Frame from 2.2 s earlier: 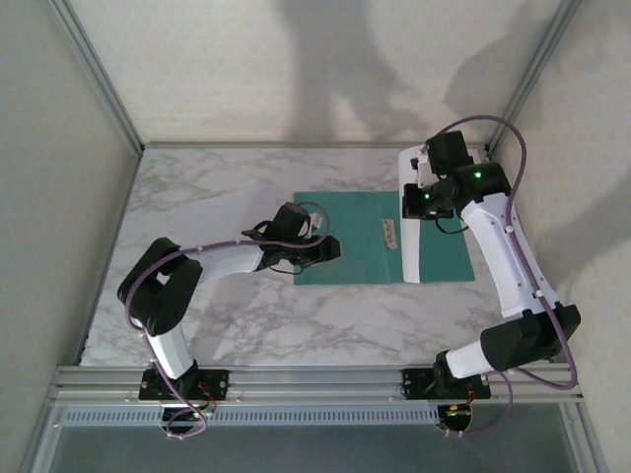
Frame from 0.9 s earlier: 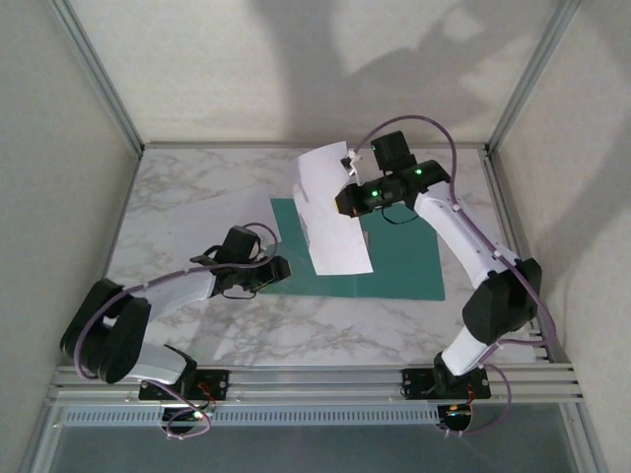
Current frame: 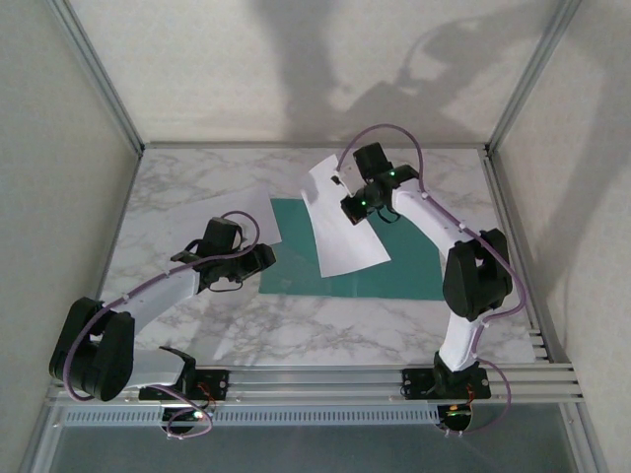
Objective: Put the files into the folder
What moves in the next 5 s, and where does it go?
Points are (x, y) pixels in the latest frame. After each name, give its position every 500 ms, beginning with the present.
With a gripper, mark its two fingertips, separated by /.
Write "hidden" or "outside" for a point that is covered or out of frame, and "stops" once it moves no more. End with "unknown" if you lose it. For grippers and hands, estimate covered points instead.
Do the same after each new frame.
white paper sheet: (342, 218) (343, 212) (347, 220) (345, 222) (343, 225) (334, 221) (327, 227) (322, 228) (319, 226) (318, 227) (318, 232)
robot's right gripper: (348, 211)/(348, 211) (349, 206)/(349, 205) (351, 214)/(351, 214) (357, 210)/(357, 210) (353, 221)/(353, 220) (345, 219)/(346, 219) (339, 224)/(339, 224) (337, 225)/(337, 224) (334, 223)/(334, 223) (331, 221)/(331, 221) (332, 227)/(332, 227)

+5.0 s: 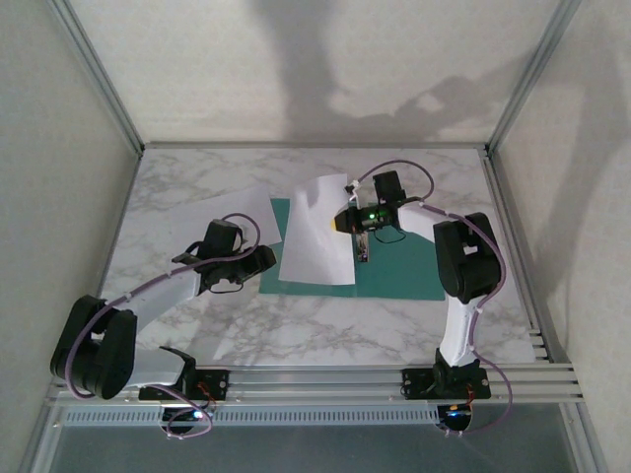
white paper sheet: (318, 232) (316, 237) (313, 239) (313, 239) (313, 239) (314, 237) (316, 236) (315, 236) (310, 239) stops
robot's left gripper: (257, 269)/(272, 260) (257, 256)/(272, 247) stops
robot's right gripper: (332, 227)/(332, 227) (330, 231)/(330, 231) (326, 229)/(330, 230) (326, 217)/(331, 218) (329, 216)/(331, 216) (335, 221)/(335, 221) (337, 214)/(337, 214) (337, 217)/(337, 217) (331, 219)/(331, 219) stops

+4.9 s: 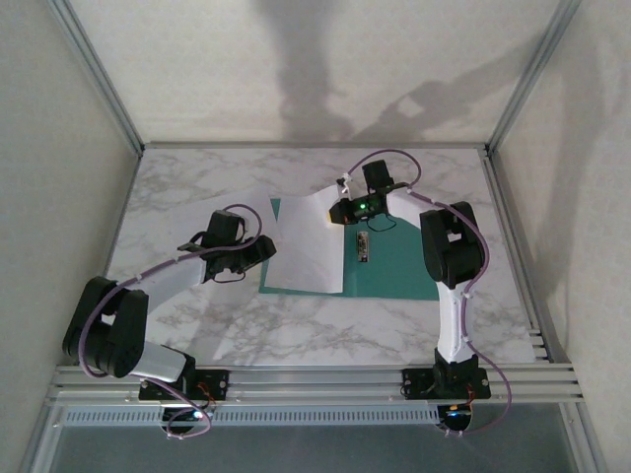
robot's left gripper: (256, 259)/(272, 250) (256, 258)/(272, 249) (256, 258)/(272, 249) (256, 258)/(271, 249) (255, 258)/(271, 249) (255, 258)/(271, 249) (255, 246)/(272, 238) (297, 224)/(321, 225) (297, 229)/(327, 236) (297, 230)/(326, 241) (301, 232)/(329, 241)
robot's right gripper: (329, 219)/(329, 219) (326, 220)/(326, 220) (323, 221)/(323, 221) (322, 221)/(323, 221) (320, 220)/(321, 220) (321, 225)/(325, 225) (336, 203)/(347, 202) (361, 232)/(374, 234) (374, 244)/(387, 248) (379, 247)/(392, 252) (380, 247)/(393, 252)

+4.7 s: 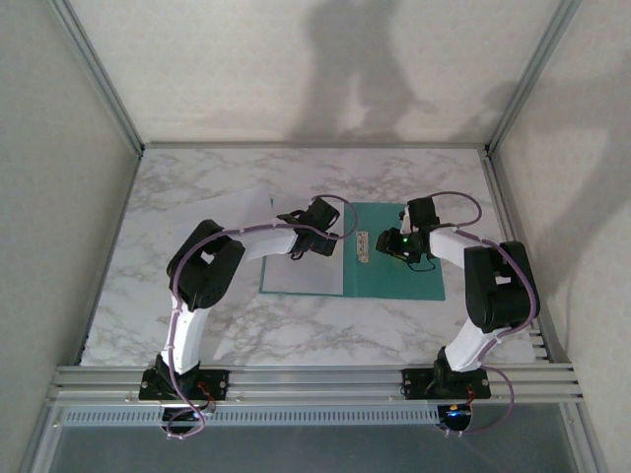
robot's left gripper: (299, 231)/(327, 242) (301, 232)/(329, 241) (296, 230)/(323, 238) (298, 230)/(324, 240) (299, 229)/(325, 241) (300, 231)/(326, 243) (298, 232)/(324, 244) (297, 232)/(323, 244) (296, 231)/(323, 243) (297, 215)/(325, 223) (297, 219)/(325, 221)
robot's right gripper: (380, 247)/(392, 253) (380, 247)/(393, 253) (380, 247)/(393, 253) (380, 247)/(393, 252) (380, 247)/(393, 253) (380, 247)/(393, 253) (380, 247)/(392, 253) (380, 247)/(392, 253) (380, 247)/(392, 253) (379, 247)/(392, 253) (360, 246)/(372, 251)

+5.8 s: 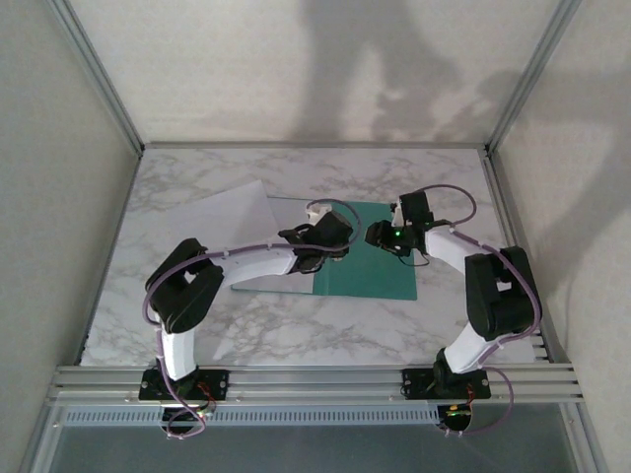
robot's left gripper: (318, 239)/(340, 238) (328, 241)/(341, 239) (331, 247)/(336, 246) (329, 252)/(335, 251) stops

